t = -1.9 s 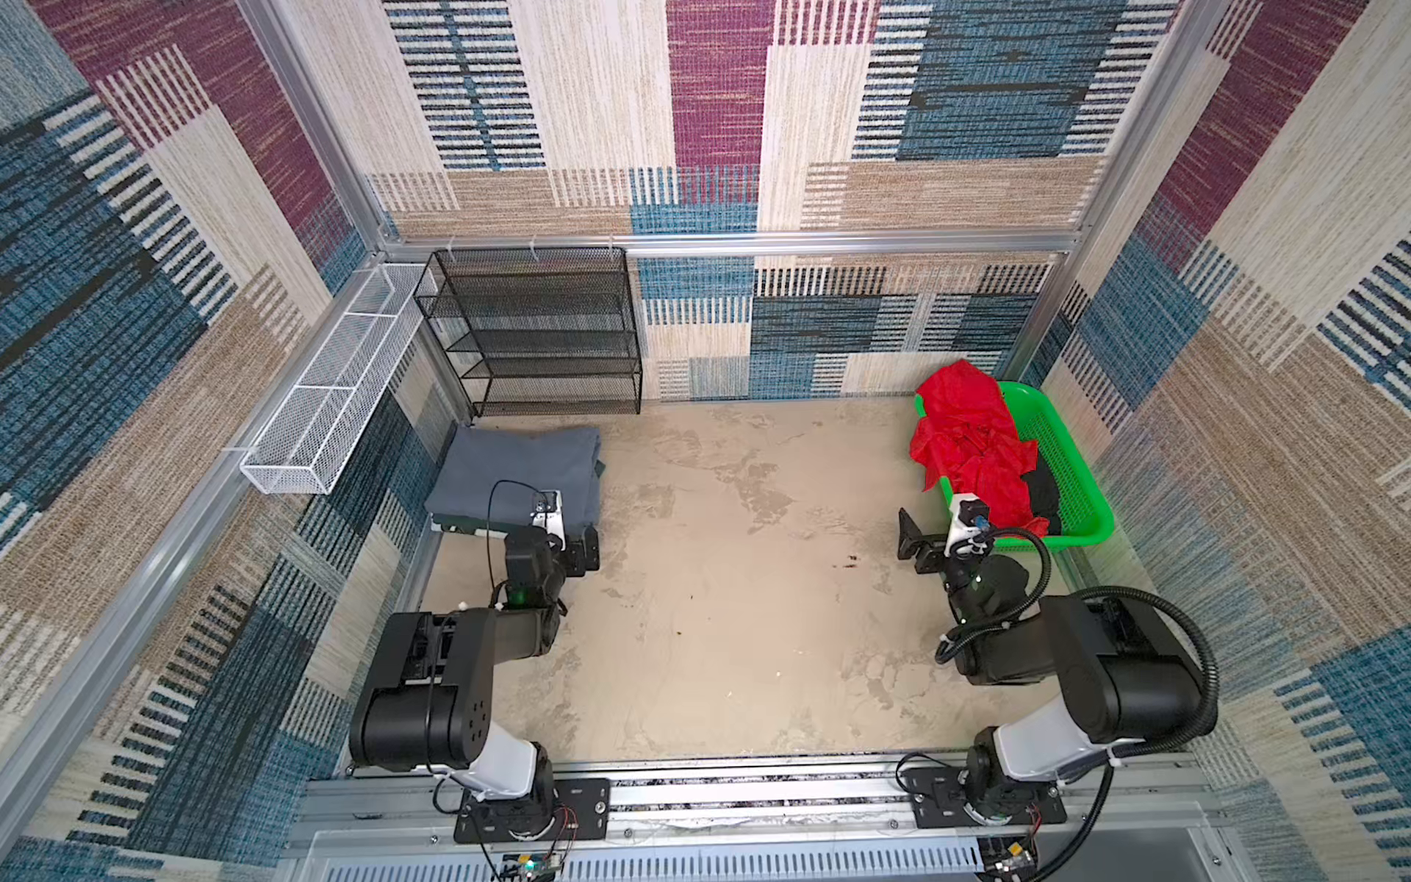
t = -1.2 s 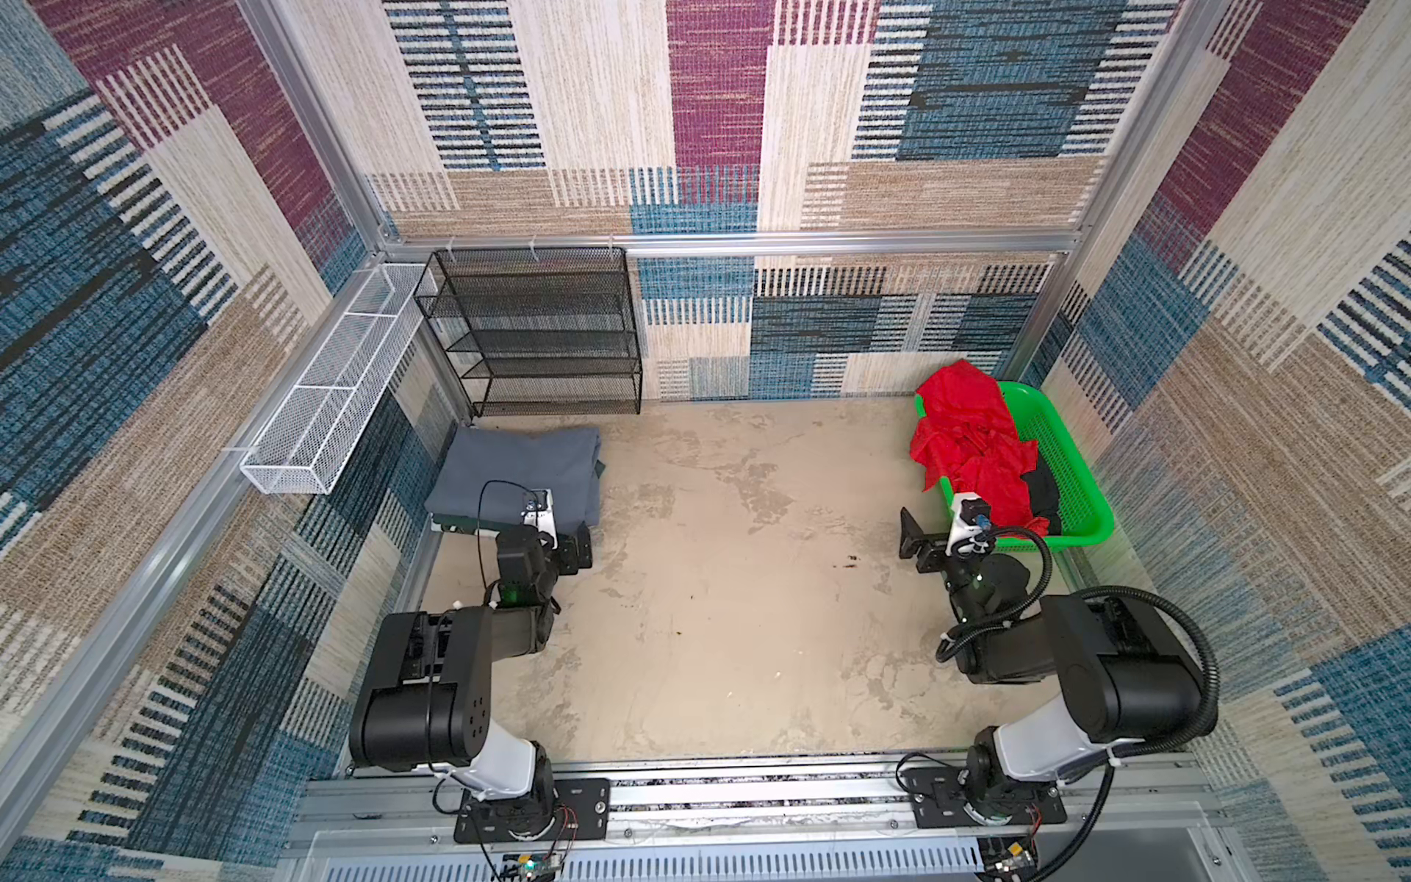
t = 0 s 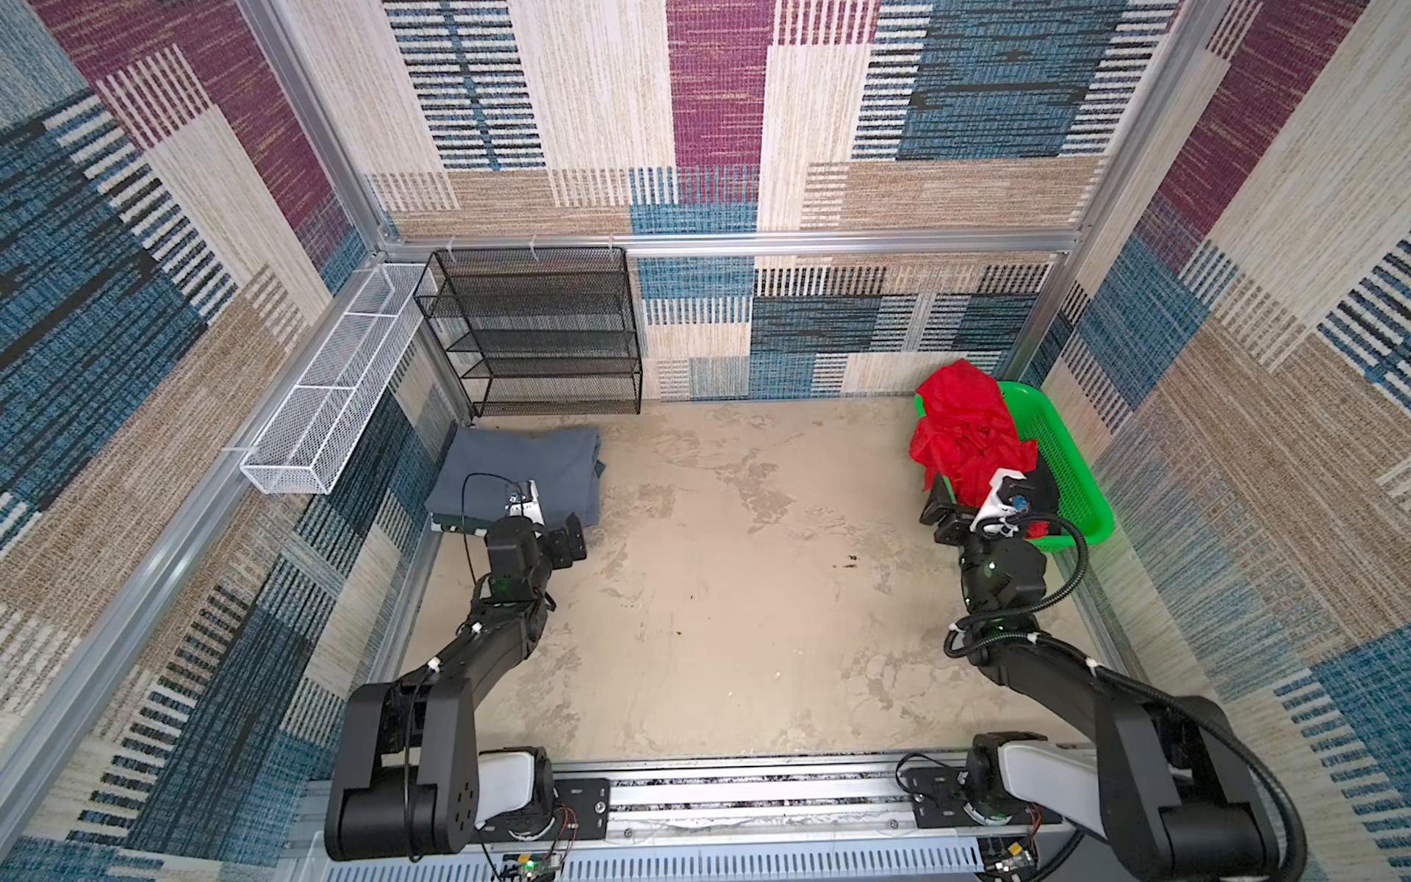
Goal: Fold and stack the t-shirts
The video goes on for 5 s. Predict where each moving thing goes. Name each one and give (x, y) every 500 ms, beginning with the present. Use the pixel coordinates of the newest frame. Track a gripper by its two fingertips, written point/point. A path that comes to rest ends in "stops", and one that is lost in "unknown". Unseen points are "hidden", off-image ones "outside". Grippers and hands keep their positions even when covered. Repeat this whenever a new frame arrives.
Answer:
red t-shirt: (974, 448) (974, 448) (974, 448) (974, 448) (974, 448) (974, 448) (979, 456) (913, 461) (825, 516) stops
left gripper: (575, 514)/(582, 540) (642, 501)/(644, 534) (691, 505)/(685, 539) (721, 508)/(710, 543) (719, 509)/(708, 545) (717, 514)/(705, 549) (717, 512)/(705, 549) (709, 512)/(699, 549) (701, 514)/(696, 550) (727, 518)/(719, 548) (726, 525)/(721, 553)
right gripper: (937, 485)/(924, 518) (963, 410)/(948, 445) (963, 409)/(949, 439) (955, 411)/(943, 435) (946, 426)/(939, 439) (957, 423)/(952, 432) (952, 395)/(948, 404) (857, 366)/(860, 380) (761, 428)/(780, 451) (812, 468)/(819, 497) (837, 535)/(838, 566)

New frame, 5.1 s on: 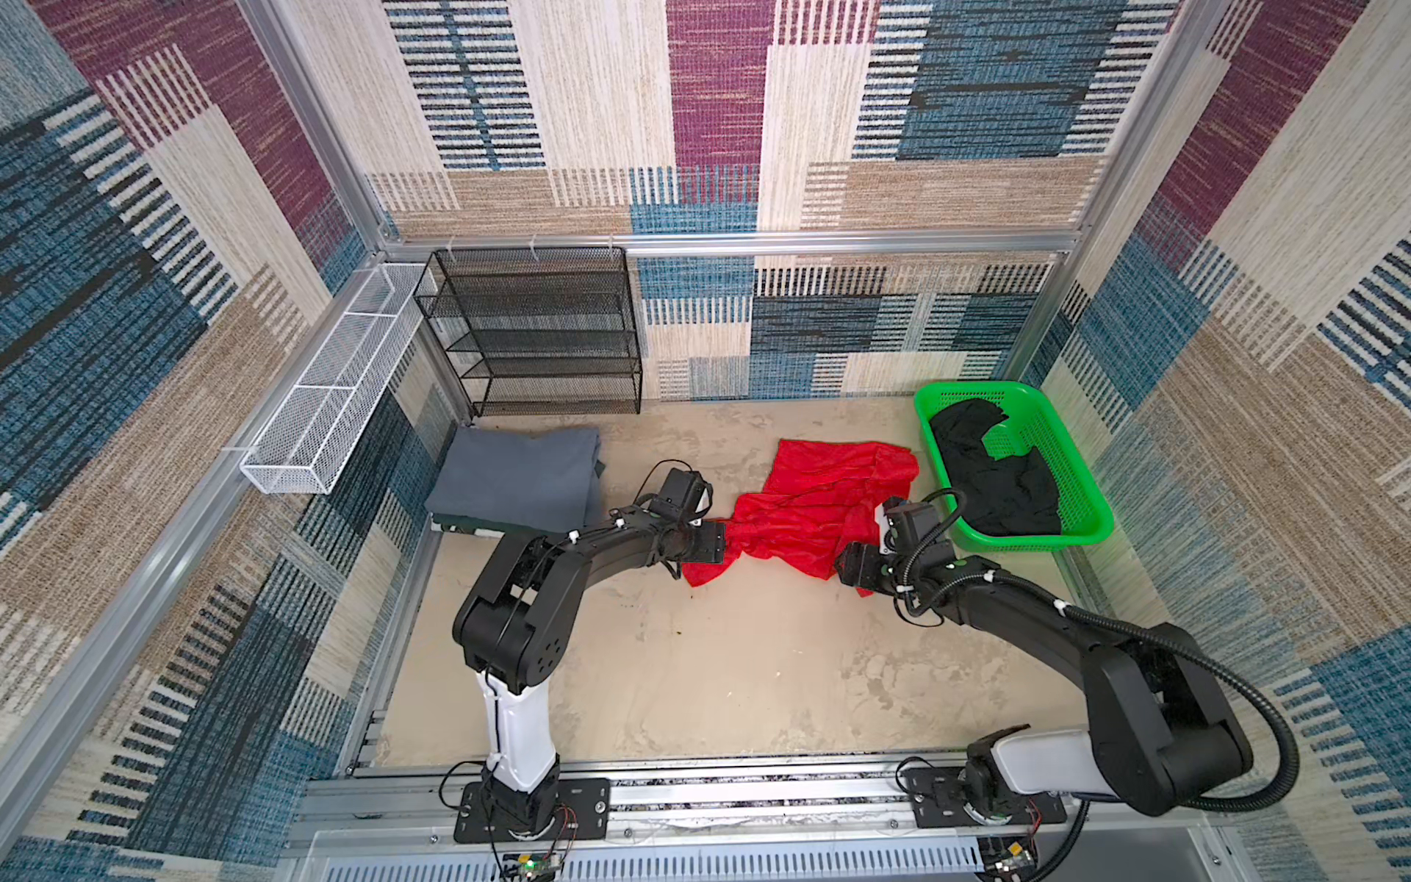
red t-shirt: (818, 507) (814, 506) (797, 500) (790, 500) (781, 499) (784, 503) (781, 507) (766, 523) (751, 534) stops
left gripper: (725, 527)/(721, 553) (712, 516)/(712, 524) (681, 450)/(681, 457) (732, 453)/(723, 484) (743, 515)/(736, 547) (738, 517)/(731, 542) (697, 493)/(695, 508) (663, 465)/(663, 477) (666, 453)/(664, 479) (689, 517)/(686, 552) (701, 550)/(696, 580)
right gripper: (842, 549)/(842, 580) (857, 553)/(857, 564) (874, 528)/(874, 539) (864, 550)/(865, 565) (863, 554)/(872, 581) (866, 561)/(879, 589) (865, 569)/(874, 587) (847, 595)/(857, 610) (825, 579)/(843, 609) (843, 512)/(838, 542) (845, 512)/(841, 536)

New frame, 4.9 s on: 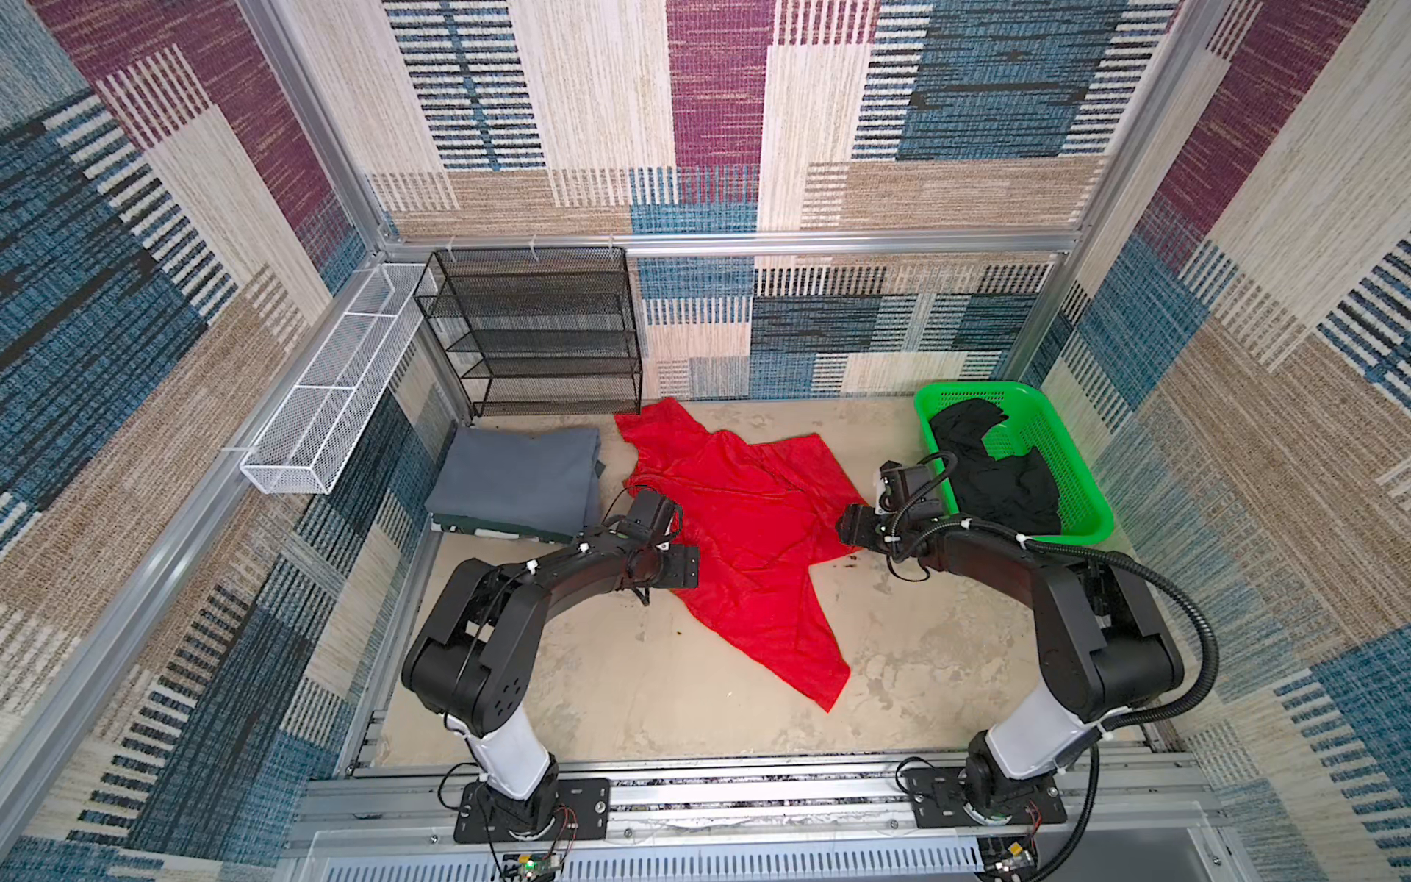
red t-shirt: (747, 534) (743, 534) (716, 538) (708, 538) (707, 541) (696, 550) (690, 553) (690, 553) (695, 547) stops
left gripper: (701, 551)/(697, 584) (693, 543)/(691, 554) (643, 549)/(643, 558) (626, 545)/(626, 553) (613, 541)/(613, 550) (642, 540)/(641, 570) (683, 589)/(677, 628) (715, 622)/(705, 660) (701, 624)/(696, 640) (691, 631)/(689, 642) (670, 636)/(668, 649)
right gripper: (844, 512)/(840, 538) (846, 516)/(846, 528) (812, 523)/(812, 536) (829, 526)/(829, 537) (869, 538)/(869, 549) (879, 537)/(876, 563) (827, 509)/(821, 540) (781, 505)/(779, 532) (795, 499)/(795, 510) (843, 475)/(843, 488) (860, 436)/(854, 464)

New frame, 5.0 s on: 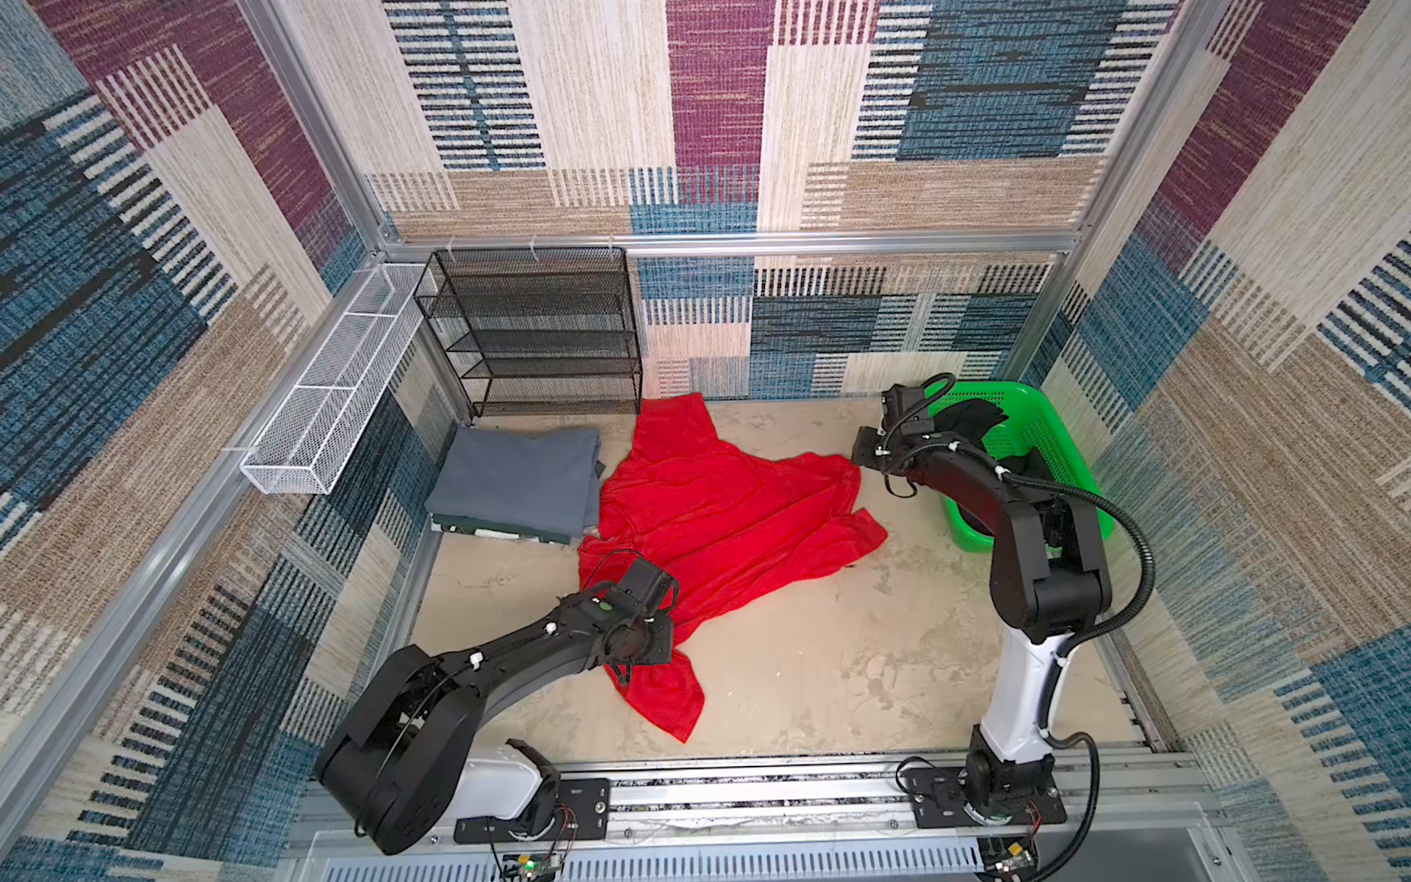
red t-shirt: (703, 542) (699, 547) (699, 547) (699, 545) (702, 543) (719, 510) (716, 490) (714, 509) (722, 557) (721, 569) (721, 569)
left gripper: (670, 637)/(668, 648) (666, 622)/(664, 664) (644, 631)/(642, 670) (640, 632)/(638, 649) (634, 631)/(634, 642) (649, 527)/(649, 538) (640, 513)/(640, 524) (623, 571)/(624, 582) (613, 630)/(615, 653) (626, 609)/(626, 650) (663, 561)/(665, 601)
right gripper: (860, 432)/(853, 461) (866, 485)/(860, 516) (858, 498)/(853, 527) (863, 511)/(862, 525) (882, 520)/(880, 531) (876, 469)/(873, 479) (902, 477)/(900, 487) (933, 533)/(930, 544) (941, 583)/(937, 606) (911, 557)/(906, 594) (833, 493)/(829, 525)

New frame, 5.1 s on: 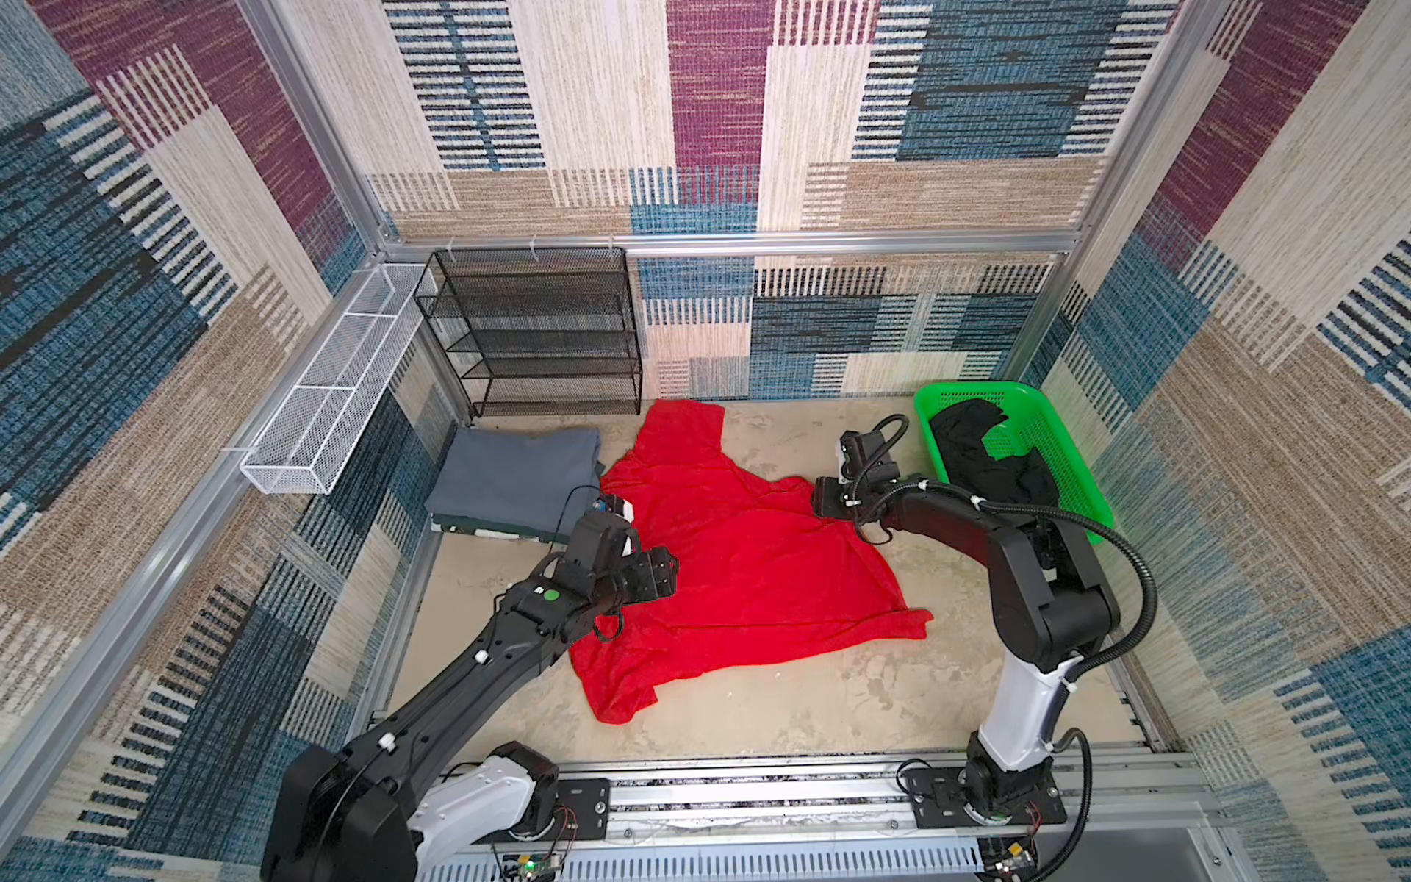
left gripper: (670, 551)/(672, 591) (708, 549)/(708, 584) (703, 549)/(703, 582) (699, 543)/(699, 576) (696, 547)/(696, 581) (692, 551)/(692, 587) (686, 558)/(686, 593) (676, 509)/(678, 546) (664, 474)/(668, 511) (666, 474)/(670, 509) (669, 453)/(675, 488)
right gripper: (818, 481)/(814, 512) (822, 496)/(822, 507) (853, 492)/(853, 503) (849, 479)/(849, 488) (869, 480)/(868, 488) (891, 481)/(889, 490) (893, 494)/(886, 523) (877, 478)/(870, 508) (869, 466)/(863, 492) (869, 461)/(866, 481) (865, 449)/(862, 470)

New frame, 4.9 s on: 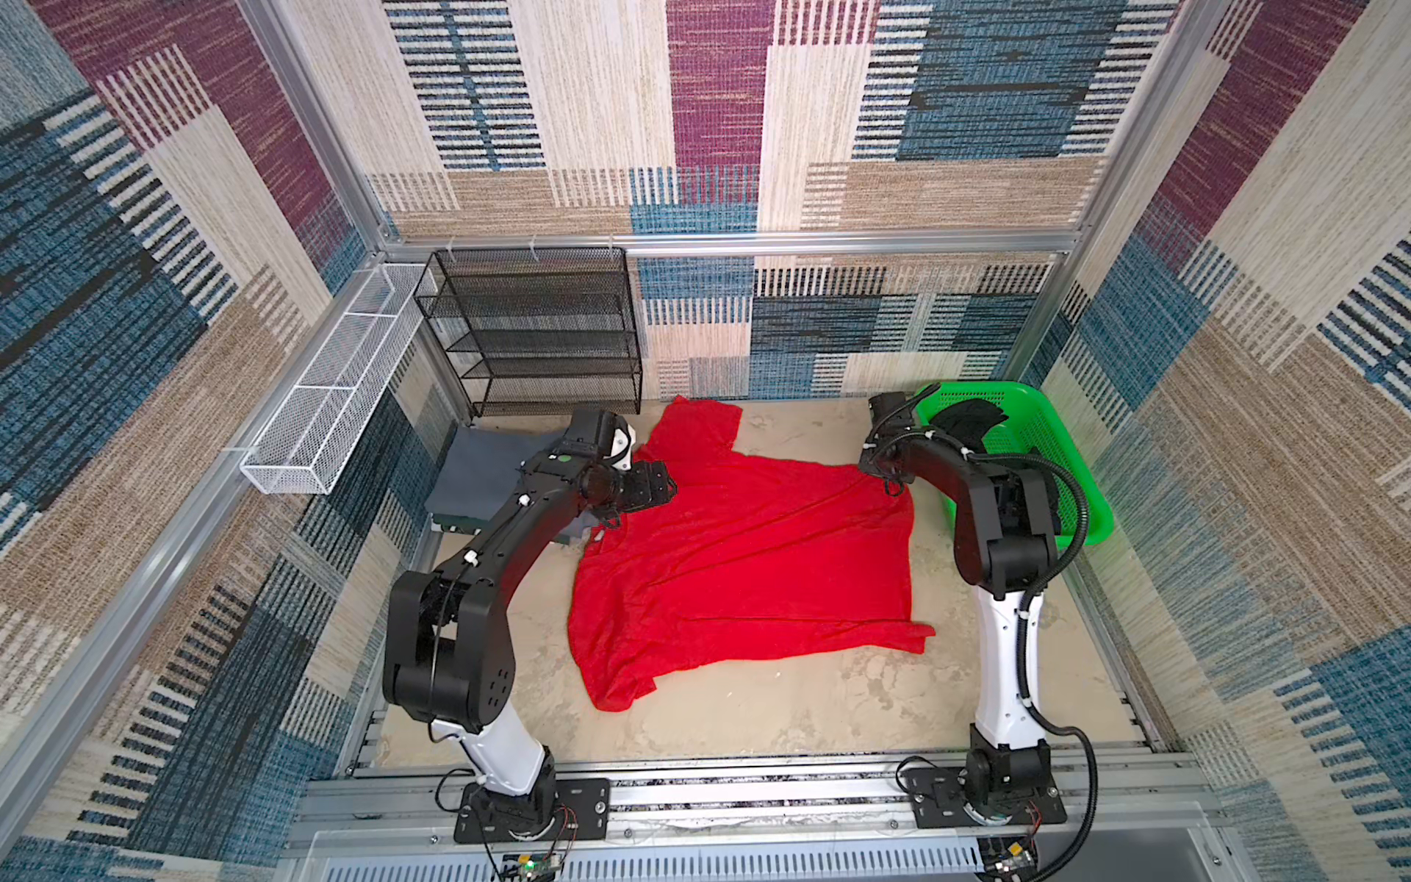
left gripper: (666, 463)/(672, 498) (681, 415)/(686, 448) (683, 420)/(685, 451) (685, 425)/(684, 455) (686, 428)/(683, 456) (682, 430)/(680, 456) (674, 442)/(674, 453) (669, 442)/(669, 449) (657, 438)/(657, 444) (649, 440)/(649, 446) (646, 455)/(646, 462)
right gripper: (864, 450)/(862, 470) (866, 445)/(864, 472) (866, 454)/(863, 482) (866, 463)/(862, 492) (866, 466)/(862, 495) (866, 460)/(862, 487) (861, 459)/(860, 473) (856, 447)/(856, 456) (859, 427)/(859, 436) (861, 429)/(861, 438) (866, 454)/(866, 463)

